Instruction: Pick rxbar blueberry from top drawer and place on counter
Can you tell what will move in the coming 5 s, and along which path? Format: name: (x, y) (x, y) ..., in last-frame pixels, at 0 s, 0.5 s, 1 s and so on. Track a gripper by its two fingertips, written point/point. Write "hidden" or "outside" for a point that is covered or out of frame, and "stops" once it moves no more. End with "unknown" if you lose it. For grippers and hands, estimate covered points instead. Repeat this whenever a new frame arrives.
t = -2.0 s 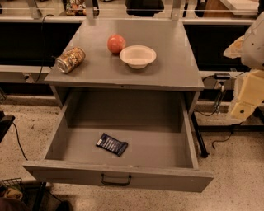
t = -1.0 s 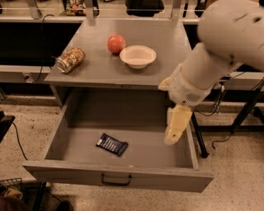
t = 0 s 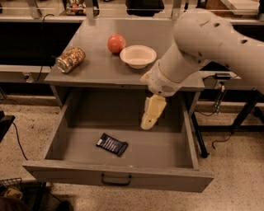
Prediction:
robot gripper with yellow fingers: (144, 128)/(141, 80) (128, 121)/(133, 77) (123, 123)/(129, 79) (109, 135)/(117, 92) (101, 146)/(109, 107) (106, 155)/(112, 118) (110, 162)/(115, 125) (112, 163)/(117, 132) (113, 160)/(116, 138) (113, 157)/(116, 144) (113, 156)/(115, 146)

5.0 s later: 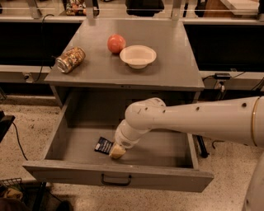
dark blue rxbar snack bar: (110, 148) (116, 137) (123, 114) (133, 95) (144, 84) (160, 68) (172, 55) (173, 60) (178, 64) (178, 65) (176, 68)
robot gripper with yellow fingers: (113, 156)/(115, 146) (118, 145)/(120, 133) (128, 123)/(129, 108) (139, 104)/(138, 90) (150, 90)/(147, 78) (166, 74)/(164, 63) (176, 61)/(177, 51) (175, 66)/(177, 56) (176, 68)/(179, 59) (175, 69)/(178, 60) (173, 71)/(176, 62)

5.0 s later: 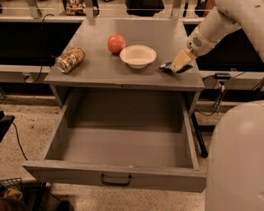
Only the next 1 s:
dark blue rxbar snack bar: (176, 68) (175, 73) (175, 73)
robot gripper with yellow fingers: (173, 71)/(176, 62) (172, 70)/(184, 49) (177, 63)/(194, 37)

